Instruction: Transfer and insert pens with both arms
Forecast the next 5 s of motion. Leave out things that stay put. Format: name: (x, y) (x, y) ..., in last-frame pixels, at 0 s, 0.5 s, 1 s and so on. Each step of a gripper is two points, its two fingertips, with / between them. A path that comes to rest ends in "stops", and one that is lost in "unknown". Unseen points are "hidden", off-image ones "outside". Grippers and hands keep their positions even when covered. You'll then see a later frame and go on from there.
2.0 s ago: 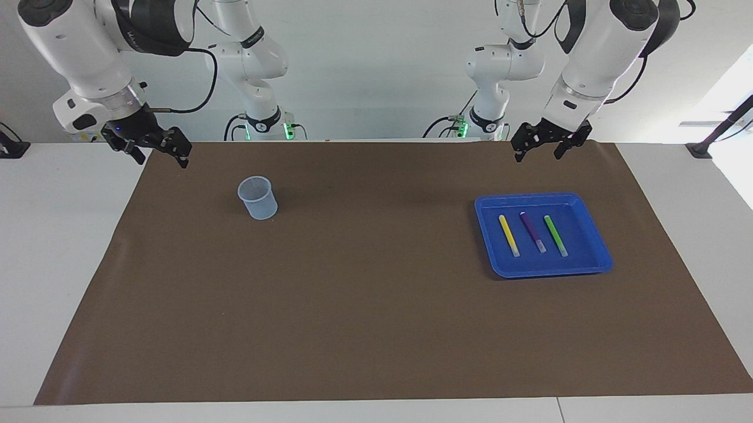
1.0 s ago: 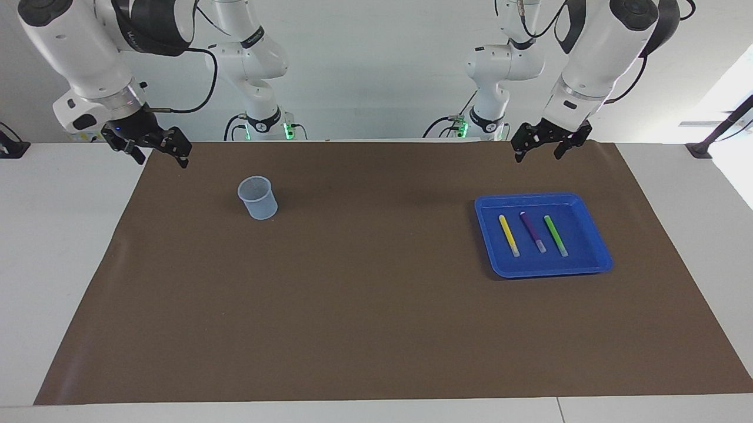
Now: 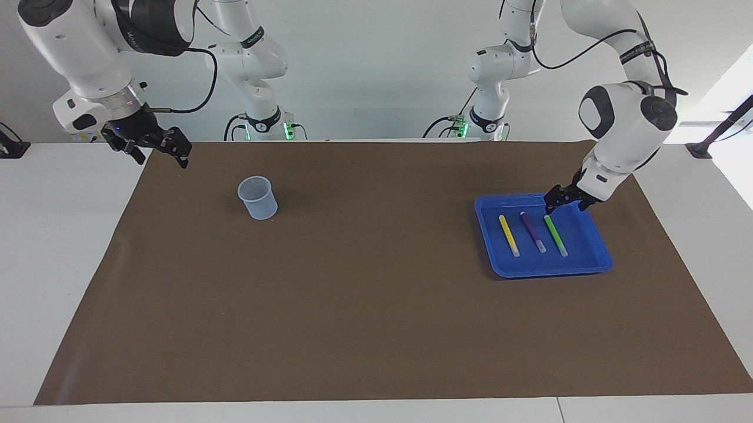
green pen: (555, 235) (555, 235) (555, 235) (555, 235) (556, 235) (559, 235) (559, 236) (556, 231) (532, 216) (475, 191) (444, 179)
robot's left gripper: (548, 210)/(579, 207) (543, 237)/(572, 234) (544, 241)/(573, 239) (550, 241)/(577, 238) (551, 242)/(567, 240) (556, 242)/(561, 242) (557, 243)/(562, 243) (554, 238)/(560, 237) (526, 219)/(531, 217) (471, 197)/(474, 193) (450, 191)/(451, 186)
robot's right gripper: (144, 162)/(184, 165) (144, 162)/(184, 165) (144, 162)/(184, 165) (144, 162)/(184, 165) (144, 162)/(184, 165) (144, 162)/(184, 165) (144, 162)/(184, 165) (144, 162)/(184, 165) (147, 162)/(186, 165) (204, 164)/(234, 158) (285, 162)/(307, 158)

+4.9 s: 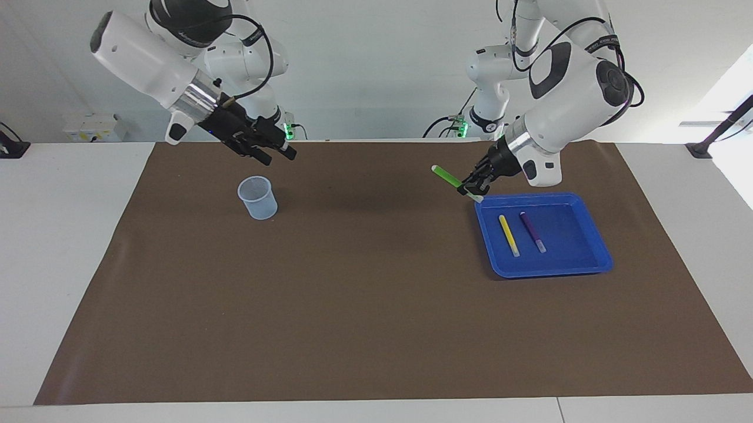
green pen: (456, 183) (413, 168) (390, 162) (379, 162) (379, 162) (379, 162) (379, 163) (376, 166) (365, 170) (288, 177) (256, 185)
robot's left gripper: (460, 192)/(462, 188) (414, 175)/(414, 170) (383, 169)/(383, 163) (383, 172)/(382, 166) (383, 171)/(382, 166) (383, 171)/(382, 166) (383, 172)/(383, 166) (384, 176)/(382, 162) (397, 187)/(392, 156) (424, 200)/(424, 173) (496, 218)/(500, 194)
robot's right gripper: (265, 163)/(289, 157) (328, 159)/(348, 155) (353, 155)/(373, 149) (361, 153)/(379, 148) (365, 152)/(380, 148) (363, 155)/(376, 151) (367, 155)/(371, 154) (363, 157)/(368, 156) (330, 166)/(336, 165) (255, 172)/(262, 170) (239, 169)/(245, 168)

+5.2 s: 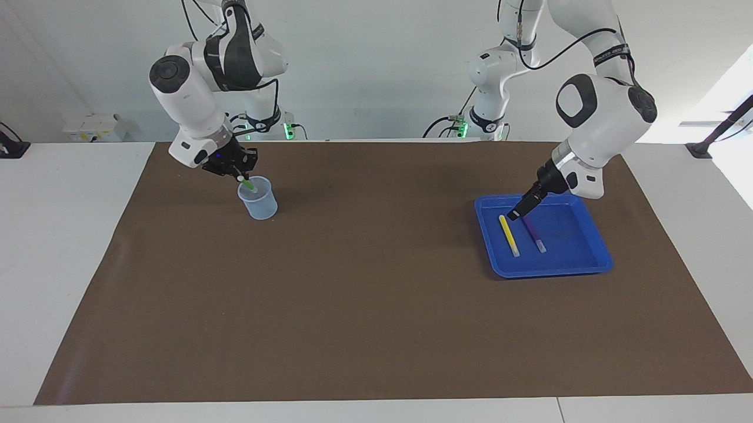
green pen: (253, 189) (254, 198) (256, 204) stops
purple pen: (533, 231) (533, 231) (533, 231) (533, 231) (533, 231) (533, 231) (533, 229) (519, 220) (470, 199) (434, 177) (407, 165)
robot's left gripper: (508, 219)/(521, 201) (530, 235)/(558, 229) (527, 246)/(557, 244) (522, 243)/(546, 239) (519, 237)/(541, 231) (529, 235)/(533, 233) (530, 234)/(535, 233) (518, 225)/(521, 222) (461, 199)/(462, 194) (420, 175)/(421, 170) (403, 170)/(404, 165)
robot's right gripper: (240, 177)/(246, 176) (243, 184)/(250, 183) (236, 180)/(268, 172) (283, 159)/(312, 152) (328, 158)/(351, 154) (341, 161)/(363, 157) (341, 161)/(362, 157) (343, 160)/(365, 156) (360, 166)/(376, 162) (381, 160)/(399, 155) (387, 157)/(406, 150)

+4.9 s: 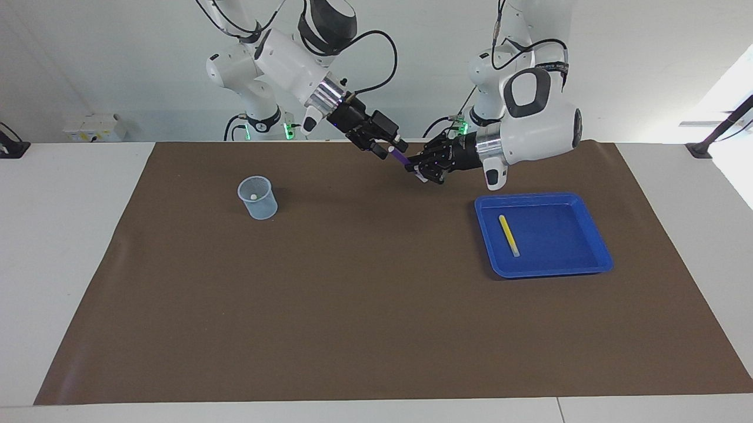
purple pen: (408, 165) (404, 165) (404, 165) (404, 165) (404, 165) (398, 165) (363, 170) (262, 181) (253, 189) (255, 195) (257, 201)
robot's left gripper: (405, 170)/(406, 165) (401, 170)/(402, 165) (401, 170)/(402, 165) (401, 170)/(402, 165) (401, 170)/(402, 165) (402, 175)/(403, 166) (417, 191)/(419, 163) (454, 208)/(463, 185) (491, 213)/(515, 203) (499, 229)/(529, 229) (497, 236)/(523, 239)
robot's right gripper: (386, 157)/(405, 150) (390, 154)/(410, 147) (389, 156)/(408, 148) (387, 160)/(401, 154) (390, 159)/(401, 155) (392, 159)/(397, 158) (352, 165)/(357, 163) (254, 176)/(260, 173) (240, 179)/(246, 177) (245, 187)/(251, 185) (238, 187)/(264, 178)

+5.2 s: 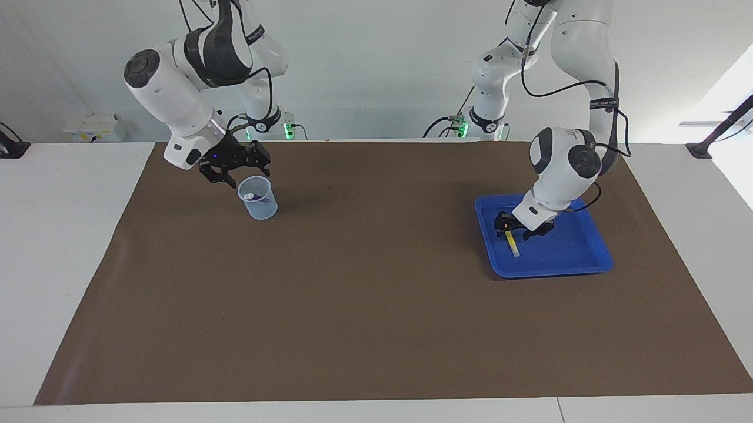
yellow pen: (508, 235) (508, 235) (512, 236) (514, 233) (514, 223) (478, 206) (433, 187) (409, 177) (401, 175) (399, 175) (386, 172)
robot's left gripper: (497, 236)/(520, 239) (498, 236)/(515, 238) (506, 238)/(512, 239) (511, 238)/(516, 238) (513, 227)/(518, 226) (471, 210)/(472, 205) (424, 189)/(425, 183) (405, 183)/(405, 177) (397, 181)/(397, 175) (397, 181)/(397, 175) (399, 187)/(399, 173)
robot's right gripper: (244, 180)/(276, 168) (279, 171)/(304, 159) (311, 165)/(335, 157) (316, 166)/(337, 157) (328, 167)/(347, 160) (347, 166)/(365, 160) (364, 167)/(384, 160) (377, 171)/(400, 162) (378, 174)/(401, 165) (389, 173)/(395, 171) (389, 172)/(394, 170)

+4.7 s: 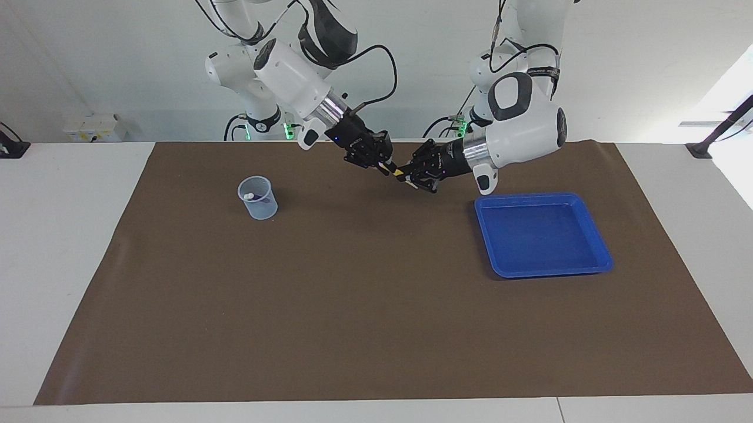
yellow pen: (399, 175) (377, 169) (323, 169) (273, 177) (257, 182) (258, 188) (260, 199) stops
robot's left gripper: (397, 181)/(397, 175) (408, 197)/(408, 173) (444, 205)/(457, 183) (485, 195)/(513, 183) (509, 168)/(546, 162) (521, 143)/(561, 142) (518, 159)/(557, 160) (525, 149)/(565, 150) stops
robot's right gripper: (389, 173)/(394, 171) (382, 169)/(387, 167) (323, 163)/(329, 162) (265, 179)/(272, 178) (249, 178)/(255, 176) (251, 185)/(258, 183) (242, 187)/(265, 180) (214, 174)/(251, 165) (174, 159)/(216, 153) (150, 157)/(194, 153) (157, 154)/(200, 152)

